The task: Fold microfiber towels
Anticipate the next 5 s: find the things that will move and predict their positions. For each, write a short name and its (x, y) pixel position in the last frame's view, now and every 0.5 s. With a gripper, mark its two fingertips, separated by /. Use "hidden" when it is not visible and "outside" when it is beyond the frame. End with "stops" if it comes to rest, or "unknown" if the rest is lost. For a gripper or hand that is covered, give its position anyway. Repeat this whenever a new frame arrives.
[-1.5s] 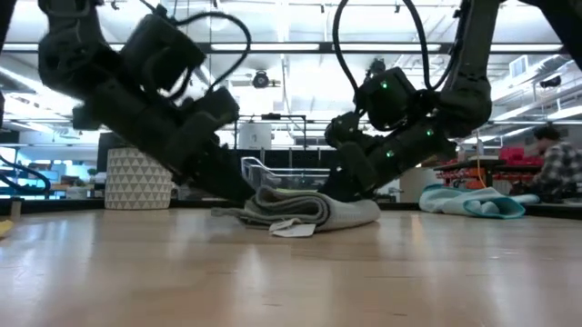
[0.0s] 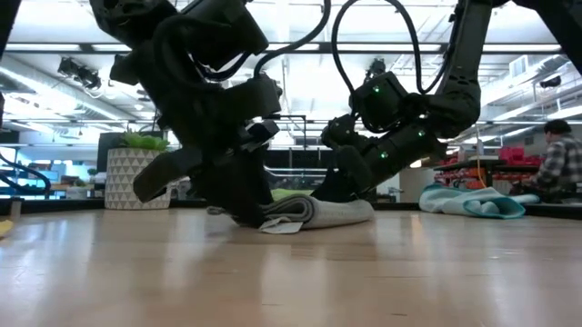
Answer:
grey microfiber towel: (300, 213) (299, 207) (294, 200) (298, 189) (307, 162) (312, 117) (316, 140) (316, 162) (305, 178) (300, 185) (302, 188)
robot's left gripper: (264, 227)/(255, 236) (261, 223)/(260, 224) (277, 198)/(276, 199) (290, 185)/(290, 186) (264, 128)/(263, 125) (241, 117)/(243, 113) (236, 131)/(238, 127) stops
robot's right gripper: (300, 210)/(300, 210) (342, 168)/(335, 167) (345, 218)/(325, 192) (322, 213)/(315, 199) (320, 157)/(319, 155) (310, 102)/(310, 101) (314, 133)/(313, 132) (308, 150)/(307, 151) (298, 177)/(297, 177) (296, 171)/(292, 169) (302, 167)/(302, 168)

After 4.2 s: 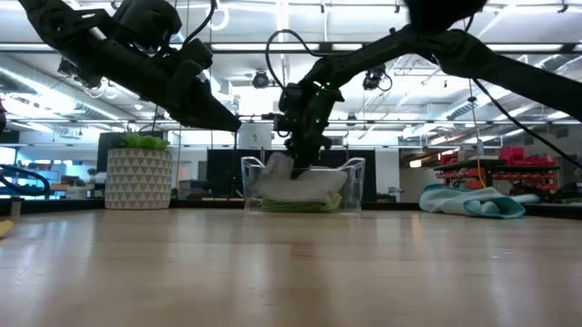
robot's left gripper: (238, 129)/(240, 125) (238, 129)/(240, 125) (238, 128)/(240, 126) (238, 128)/(239, 126) (235, 134)/(236, 134) (235, 135)/(235, 135) (233, 139)/(233, 139) (235, 133)/(236, 133) (241, 123)/(241, 122) (241, 113)/(241, 111) (238, 108)/(237, 103)
robot's right gripper: (292, 175)/(289, 175) (300, 149)/(298, 149) (304, 183)/(304, 184) (300, 163)/(300, 164) (298, 184)/(298, 184) (284, 184)/(284, 184) (319, 183)/(319, 183) (323, 125)/(323, 125) (394, 138)/(397, 139) (463, 187)/(473, 186) (484, 220)/(493, 217)

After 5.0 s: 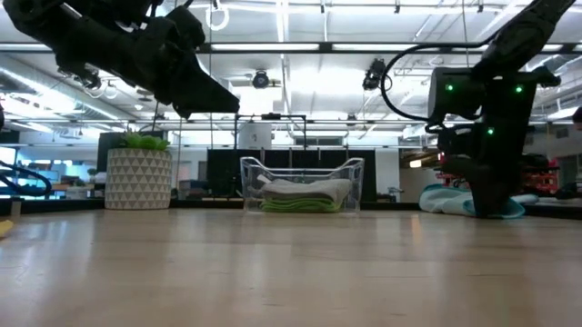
light blue towel with teal trim: (473, 202) (449, 193) (346, 162) (256, 144) (249, 146) (235, 141) (223, 127) (224, 118) (244, 118) (244, 118) (230, 118)
robot's left gripper: (238, 108)/(237, 103) (213, 92)/(205, 83) (191, 57)/(169, 30) outside (248, 1)/outside outside outside outside outside outside outside
robot's right gripper: (484, 220)/(493, 217) (406, 135)/(407, 135) (311, 12)/(311, 13) outside outside outside (350, 11)/(358, 30) (338, 66)/(343, 88) (309, 117)/(318, 125) (303, 188)/(297, 175) (295, 212)/(286, 200)

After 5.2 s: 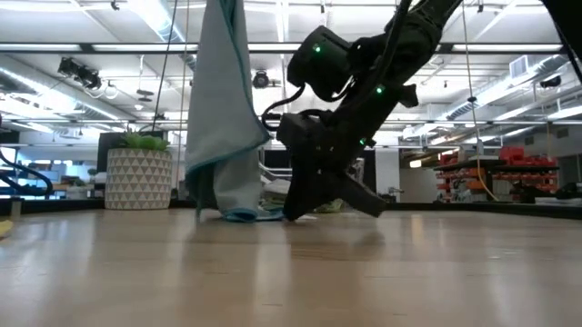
light blue towel with teal trim: (225, 118) (254, 121) (270, 138) (267, 177) (264, 216) (264, 215) (264, 214) (264, 213) (274, 172) (282, 128) (290, 96)
robot's left gripper: outside outside outside (170, 138)/(171, 138) (172, 161)/(173, 161) (174, 160)/(175, 160) (174, 160)/(175, 160) (175, 155)/(175, 155) (186, 86)/(186, 86) outside outside
robot's right gripper: (291, 218)/(287, 213) (317, 117)/(317, 117) outside (407, 108)/(408, 109) (397, 87)/(390, 101) (349, 165)/(325, 166) (310, 251)/(292, 236) (297, 193)/(297, 192) (352, 8)/(353, 9) outside outside

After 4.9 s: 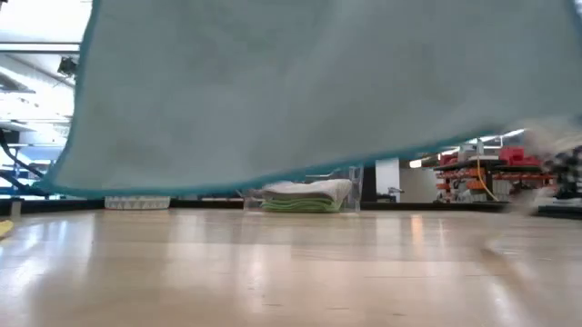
light blue towel with teal trim: (291, 77) (287, 173) (291, 198) (306, 221) (309, 225) stops
robot's left gripper: outside (170, 73)/(170, 73) (165, 151)/(167, 152) (173, 155)/(178, 158) (181, 175)/(180, 175) (215, 146)/(214, 145) (216, 147)/(215, 146) (216, 147)/(215, 146) (215, 147)/(215, 146) (215, 147)/(214, 147) (214, 154)/(213, 154)
robot's right gripper: outside (415, 29)/(415, 30) (415, 126)/(416, 126) (411, 127)/(419, 127) (419, 115)/(419, 117) (477, 110)/(460, 119) outside/(545, 199) outside/(540, 259) (472, 191)/(469, 190) (432, 164)/(428, 163) (500, 184)/(456, 187)

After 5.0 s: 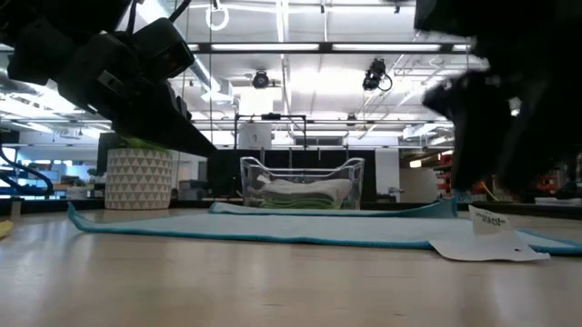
robot's left gripper: (214, 154)/(213, 154) (213, 156)/(212, 155) (212, 157)/(212, 156) (212, 157)/(211, 156) (212, 157)/(212, 156) (212, 157)/(212, 156) (211, 158)/(211, 157) (211, 159)/(210, 158) (211, 159)/(210, 158) (202, 162)/(201, 162) (201, 163)/(199, 163)
robot's right gripper: (500, 184)/(456, 187) (481, 222)/(451, 219) (496, 253)/(465, 245) (468, 218)/(466, 218) (476, 159)/(449, 168) (553, 201)/(476, 190) (536, 281)/(466, 253) (451, 236)/(450, 236) (407, 140)/(407, 140) (446, 157)/(430, 161) (530, 271)/(465, 247)

